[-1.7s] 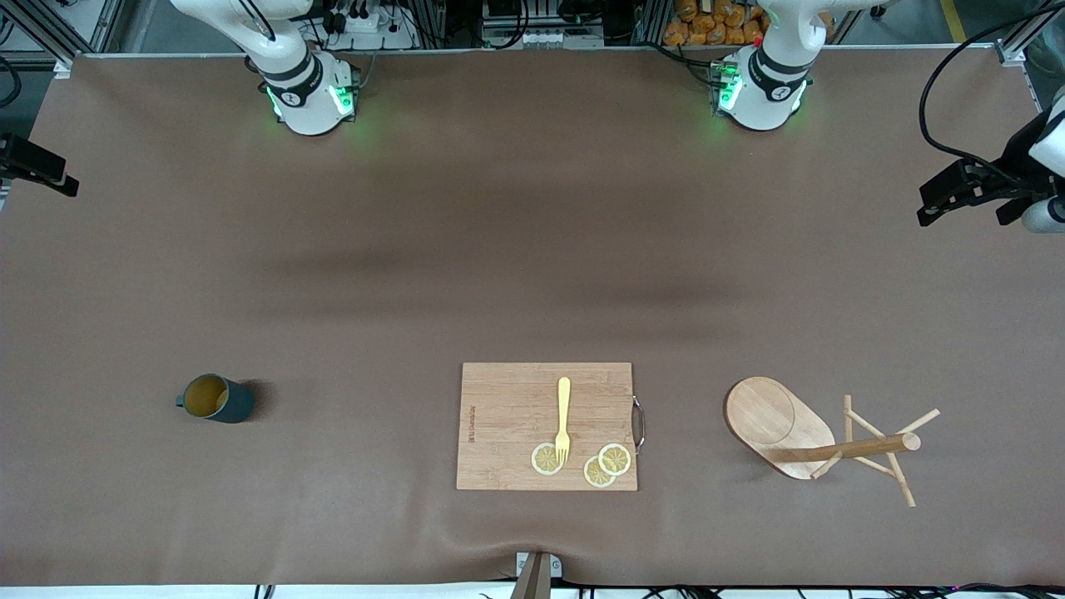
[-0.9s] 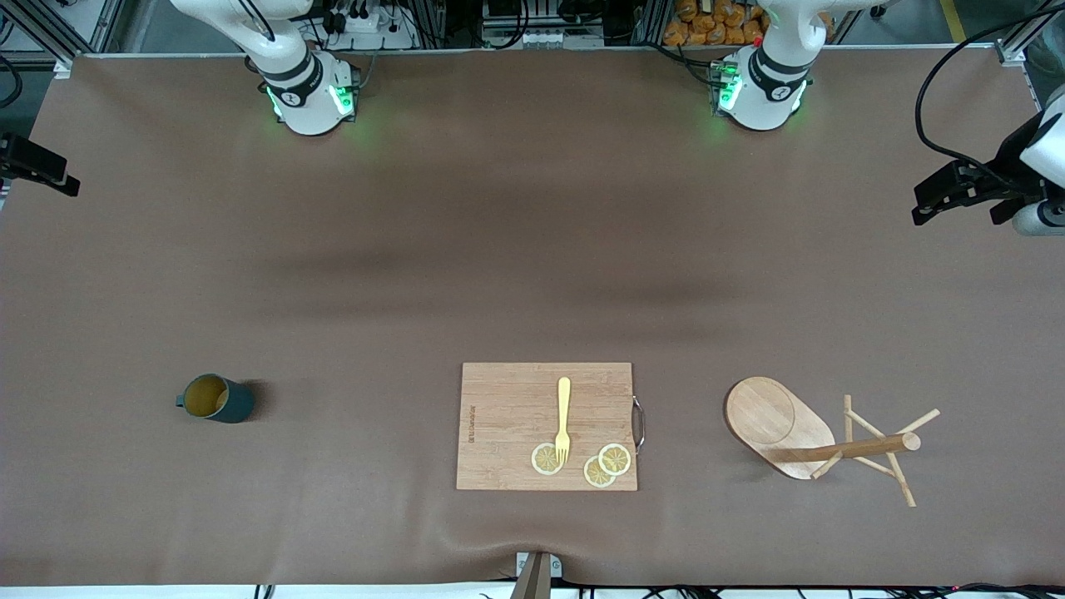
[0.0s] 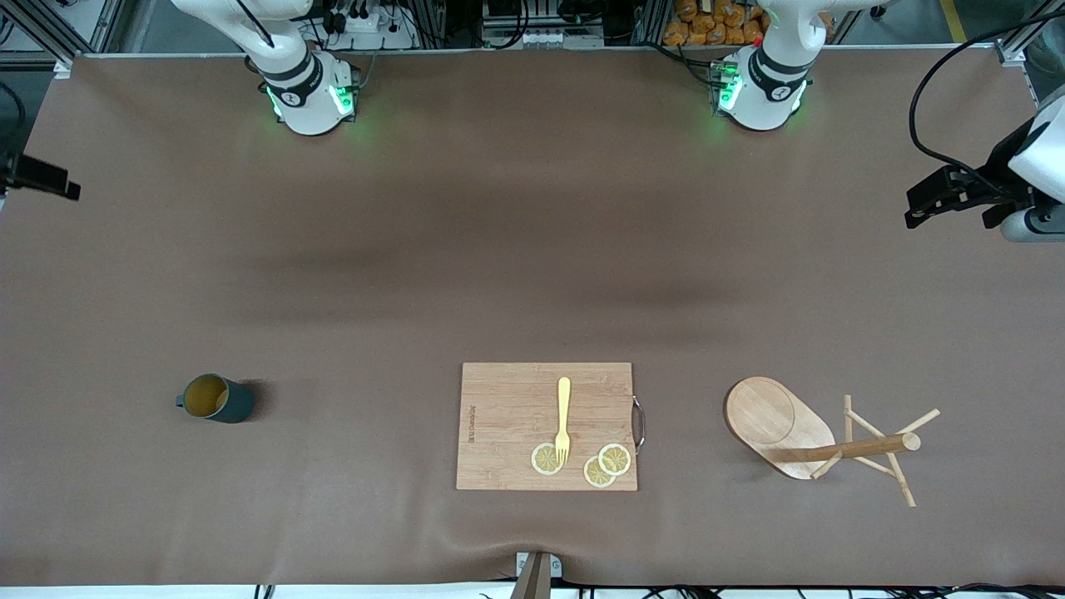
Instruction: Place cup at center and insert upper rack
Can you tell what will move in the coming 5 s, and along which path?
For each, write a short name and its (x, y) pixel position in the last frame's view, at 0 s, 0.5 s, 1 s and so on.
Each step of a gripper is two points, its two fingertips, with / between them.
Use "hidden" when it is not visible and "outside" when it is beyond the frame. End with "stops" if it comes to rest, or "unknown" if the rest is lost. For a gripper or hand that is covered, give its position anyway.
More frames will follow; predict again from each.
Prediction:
dark teal mug: (216, 399) (216, 399) (216, 399) (216, 399) (216, 399) (216, 399) (216, 399) (217, 399) (255, 390) (346, 367) (470, 305)
robot's right gripper: (7, 186)/(77, 191) (56, 288)/(118, 290) (93, 351)/(152, 342) (185, 386)/(239, 380) (198, 397)/(250, 395) (204, 400)/(251, 402) (212, 399)/(256, 403) (227, 401)/(247, 403) (243, 402)/(245, 402) (335, 384)/(338, 383) (509, 291)/(511, 290)

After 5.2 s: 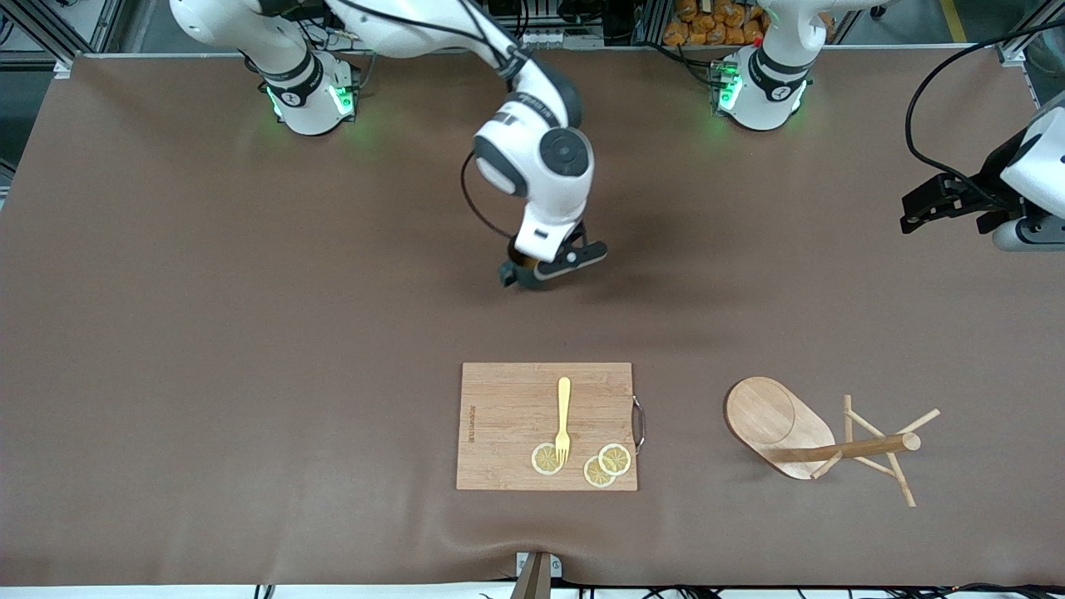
dark teal mug: (531, 270) (543, 253) stops
robot's left gripper: (906, 228)/(976, 227) (901, 232)/(971, 231) (894, 233)/(964, 234) (869, 232)/(938, 232) (791, 240)/(858, 234) (685, 259)/(748, 252) (584, 252)/(643, 243) (512, 246)/(566, 233) (477, 248)/(528, 233) (465, 250)/(514, 236) (457, 247)/(501, 233)
robot's right gripper: (545, 257)/(547, 256) (563, 247)/(565, 247) (551, 255)/(583, 254) (502, 267)/(552, 264) (394, 334)/(446, 329) (287, 368)/(340, 359) (168, 347)/(225, 338) (102, 269)/(163, 266) (50, 245)/(114, 247) (42, 245)/(106, 247) (41, 245)/(105, 247)

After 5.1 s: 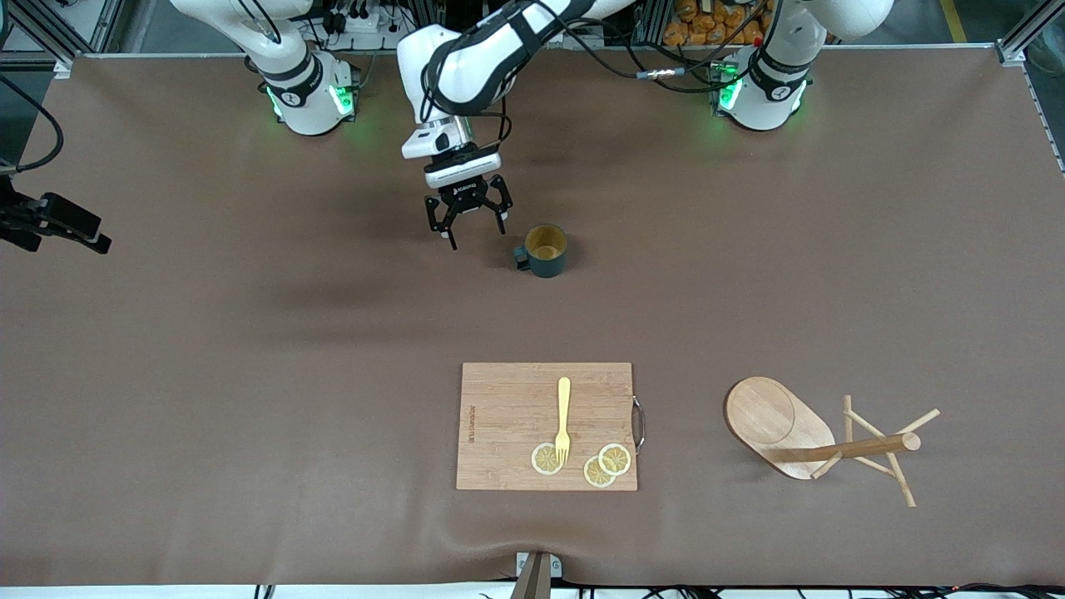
robot's left gripper: (456, 248)/(500, 233) (458, 240)/(501, 227) (474, 244)/(514, 230) (477, 250)/(517, 238) (482, 251)/(521, 240) (481, 255)/(521, 244) (485, 260)/(521, 250) (492, 271)/(525, 261) (500, 272)/(519, 267) (512, 273)/(514, 272) (514, 280)/(516, 279)
robot's right gripper: (39, 245)/(105, 247) (5, 239)/(70, 246) outside/(64, 271) outside/(61, 272) outside/(60, 275) outside/(67, 275) (13, 269)/(82, 271) (4, 265)/(74, 269) stops

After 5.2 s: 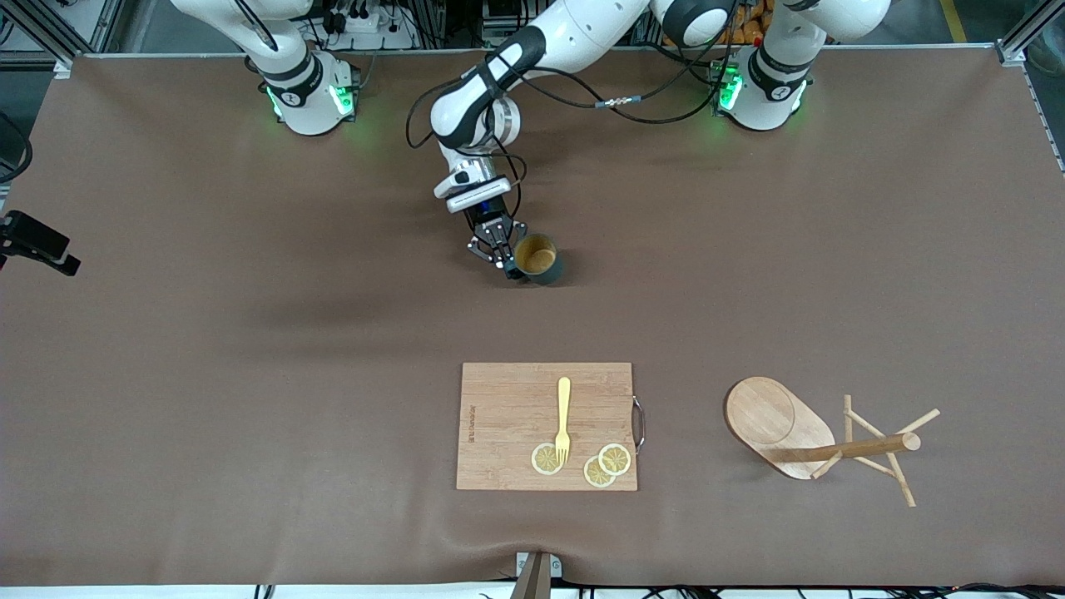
dark teal mug: (534, 260) (532, 241) (534, 244) (539, 256) (543, 277) (546, 283) (560, 291) (575, 300) (599, 308) (624, 317) (648, 324)
robot's left gripper: (511, 277)/(513, 276) (505, 260)/(507, 259) (505, 266)/(507, 265) (505, 276)/(507, 275) (507, 296)/(509, 295) (506, 301)/(509, 299) (511, 303)/(514, 301) (531, 318)/(533, 317) (556, 327)/(558, 325) (588, 339)/(589, 337) (627, 359)/(628, 356)

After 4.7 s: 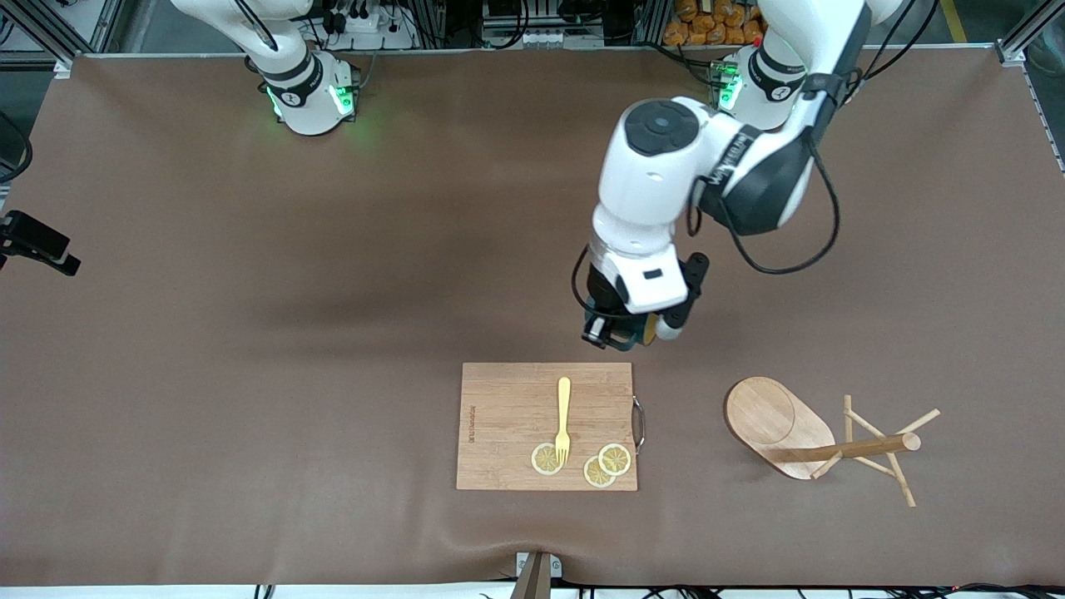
dark teal mug: (636, 321) (660, 327) (683, 332) (735, 335) (780, 342) (796, 356) (803, 370) (812, 381) (820, 389) (833, 388) (842, 392)
robot's left gripper: (598, 344)/(599, 342) (658, 368)/(659, 365) (673, 373)/(673, 370) (734, 377)/(734, 374) (790, 381)/(790, 378) (801, 399)/(800, 396) (819, 411)/(818, 409) (834, 422)/(832, 419) (837, 425)/(836, 423) (852, 422)/(850, 419) (857, 423)/(855, 421)

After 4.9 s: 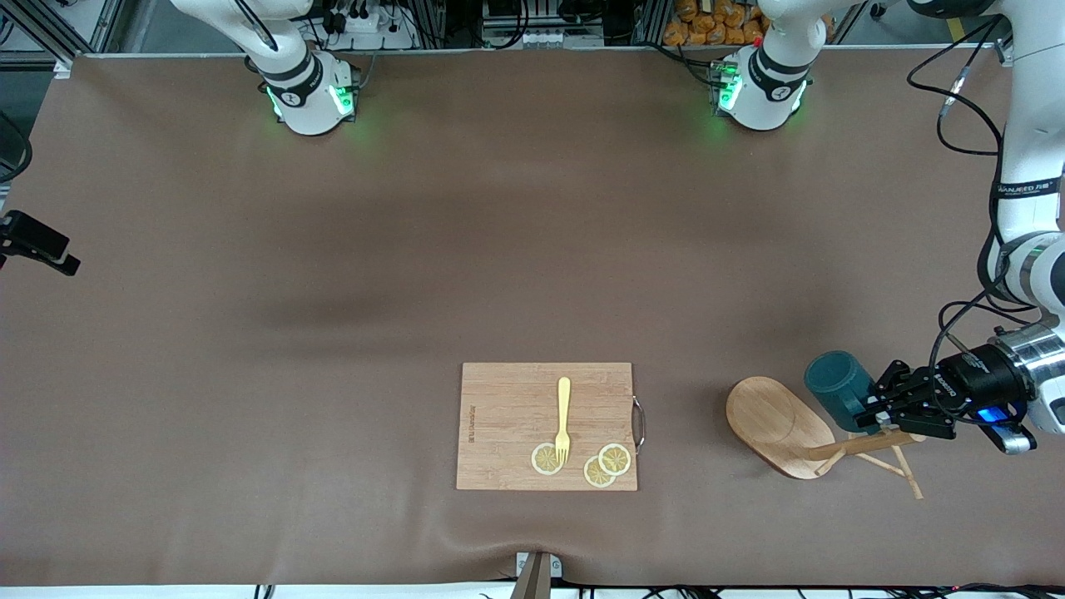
dark teal mug: (842, 389) (841, 401) (839, 414) (847, 409) (849, 408) (847, 415) stops
robot's left gripper: (858, 423)/(856, 420) (855, 431)/(854, 429) (858, 444)/(851, 434) (891, 464)/(859, 422) (895, 466)/(861, 421) (898, 469)/(865, 425) (899, 462)/(871, 421) (905, 421)/(901, 385) (900, 386)/(925, 358) (908, 348)/(947, 326) (908, 314)/(958, 296)
robot's right gripper: (3, 265)/(72, 269) (3, 265)/(72, 269) (3, 265)/(72, 269) (2, 228)/(73, 230) (19, 175)/(92, 175) (18, 190)/(90, 195) (42, 220)/(110, 224) (43, 209)/(110, 212) (19, 209)/(89, 206) (8, 209)/(80, 202) (42, 203)/(110, 203)

